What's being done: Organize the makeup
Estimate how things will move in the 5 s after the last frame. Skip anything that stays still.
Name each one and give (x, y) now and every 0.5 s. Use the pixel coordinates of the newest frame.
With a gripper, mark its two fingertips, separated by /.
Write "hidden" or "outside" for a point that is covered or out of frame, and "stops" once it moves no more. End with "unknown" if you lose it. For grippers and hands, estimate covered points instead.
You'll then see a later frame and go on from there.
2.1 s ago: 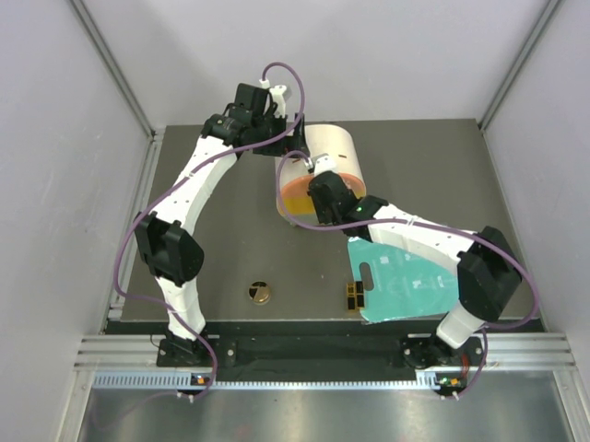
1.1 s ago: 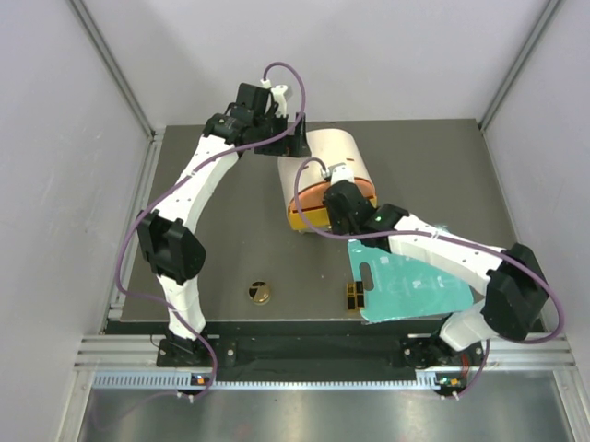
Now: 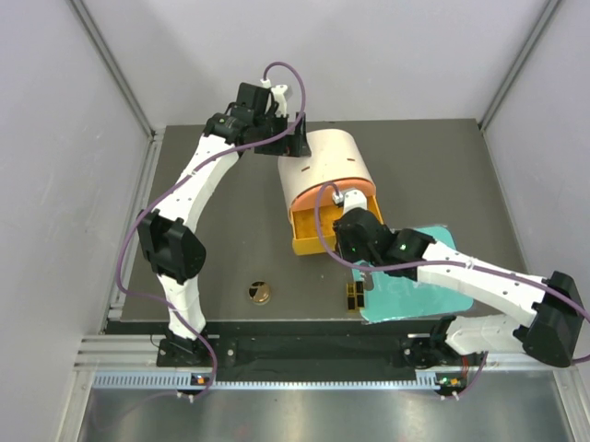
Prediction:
black and gold lipstick: (351, 296) (351, 296) (351, 296) (351, 296) (351, 296) (351, 296) (351, 296) (351, 295) hidden hidden (349, 284)
robot's right gripper: (338, 247)/(343, 245) (333, 252)/(346, 247) (339, 256)/(356, 249) (351, 286)/(370, 277) (349, 296)/(367, 288) (351, 291)/(368, 285) (354, 296)/(372, 291) (355, 308)/(372, 306) (354, 298)/(366, 297) (360, 302)/(371, 300) (367, 299)/(373, 297)

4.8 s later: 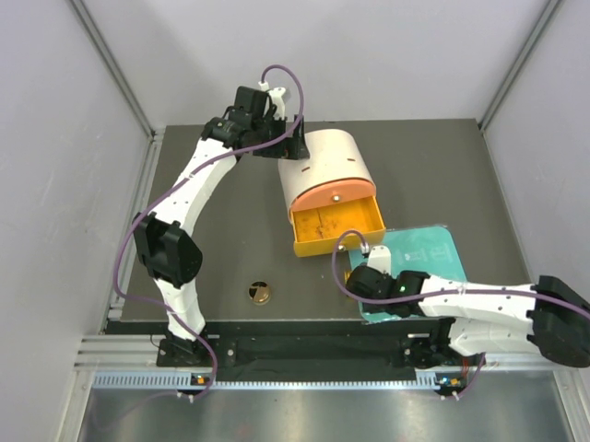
robot's left gripper: (280, 154)/(308, 156) (280, 154)/(308, 156) (280, 154)/(308, 156) (278, 154)/(307, 157) (275, 155)/(304, 158) (275, 155)/(304, 158) (274, 155)/(303, 158) (271, 155)/(301, 158) (268, 156)/(297, 160) (262, 168)/(292, 172) (261, 174)/(291, 179)
robot's right gripper: (365, 301)/(372, 300) (353, 289)/(360, 286) (321, 250)/(328, 246) (324, 227)/(331, 224) (309, 228)/(324, 221) (323, 223)/(342, 215) (347, 263)/(364, 255) (345, 282)/(361, 275) (337, 283)/(351, 277) (337, 289)/(351, 283) (345, 293)/(360, 287)

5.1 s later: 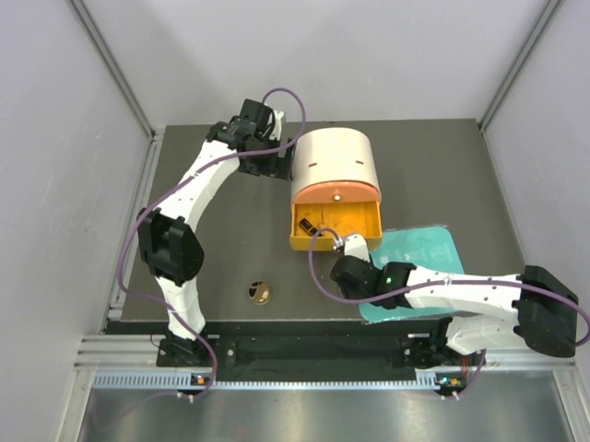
black and gold lipstick: hidden (349, 284) hidden hidden hidden (325, 271) hidden hidden hidden (332, 225) (332, 225)
robot's left gripper: (261, 174)/(291, 179) (262, 175)/(292, 179) (263, 173)/(292, 177) (264, 175)/(293, 180) (265, 186)/(293, 191) (265, 185)/(293, 191) (264, 182)/(294, 185) (266, 168)/(296, 172) (268, 158)/(298, 159) (290, 139)/(317, 138) (299, 140)/(324, 139)
robot's right gripper: (345, 291)/(361, 285) (340, 268)/(357, 262) (343, 280)/(373, 276) (343, 292)/(369, 286) (339, 288)/(356, 283) (338, 294)/(343, 291) (319, 240)/(325, 236) (333, 213)/(339, 210) (324, 220)/(342, 211) (334, 220)/(343, 215) (342, 243)/(343, 243)

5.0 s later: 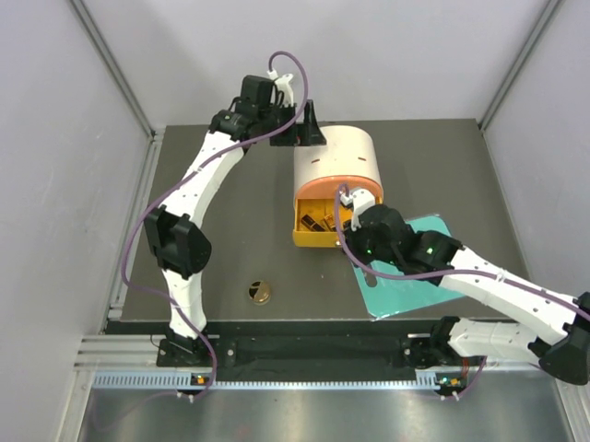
yellow drawer: (338, 220) (338, 220) (340, 210) (337, 198) stops
robot's left gripper: (300, 142)/(325, 141) (304, 146)/(330, 147) (304, 149)/(329, 151) (302, 151)/(327, 153) (302, 152)/(327, 154) stops
robot's right gripper: (343, 249)/(343, 249) (346, 253)/(346, 253) (350, 223)/(350, 223) (340, 209)/(341, 208) (338, 201)/(338, 200) (345, 210)/(346, 210) (343, 241)/(347, 240) (332, 236)/(345, 246) (332, 225)/(335, 243) (335, 223)/(334, 237) (331, 222)/(330, 232)

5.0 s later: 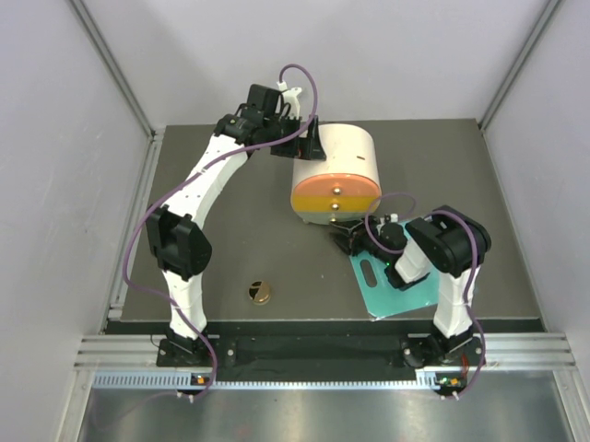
cream rounded makeup organizer: (336, 173) (336, 171) (336, 169) (336, 169) (336, 169) (336, 169) (337, 171) (339, 174) (342, 179) (346, 185) (348, 187)
yellow drawer: (336, 193) (336, 191) (336, 189) (336, 189) (336, 189) (336, 187) (339, 190) (341, 194) (344, 200) (349, 207) (350, 209)
grey-green drawer: (334, 212) (335, 210) (336, 208) (336, 208) (336, 208) (335, 207) (337, 209) (339, 217) (342, 228) (347, 238) (348, 241)
robot's right gripper: (331, 222)/(330, 232) (324, 215)/(326, 224) (326, 222)/(329, 229) (329, 215)/(333, 221) (333, 215)/(337, 219) (334, 213)/(335, 215) (334, 214)/(337, 217) (338, 225)/(341, 228) (343, 241)/(346, 243) (351, 254)/(355, 256) (350, 251)/(365, 257)

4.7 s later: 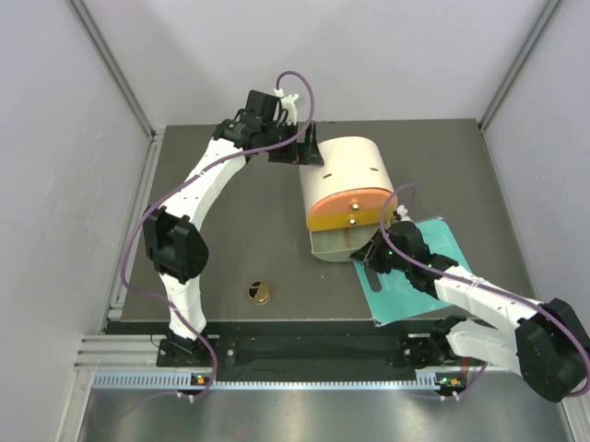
robot's left gripper: (297, 161)/(323, 163) (295, 162)/(321, 163) (288, 162)/(315, 161) (239, 158)/(265, 147) (217, 171)/(240, 154) (220, 183)/(241, 165) (222, 182)/(243, 164) (223, 185)/(244, 167) (225, 186)/(245, 167) (228, 187)/(248, 168) (230, 187)/(250, 168)
robot's right gripper: (352, 257)/(356, 259) (355, 251)/(372, 257) (348, 263)/(369, 259) (274, 278)/(291, 258) (254, 306)/(265, 280) (250, 308)/(260, 282) (261, 299)/(268, 283) (265, 286)/(274, 269) (278, 253)/(290, 236) (311, 249)/(325, 234) (322, 246)/(336, 232)

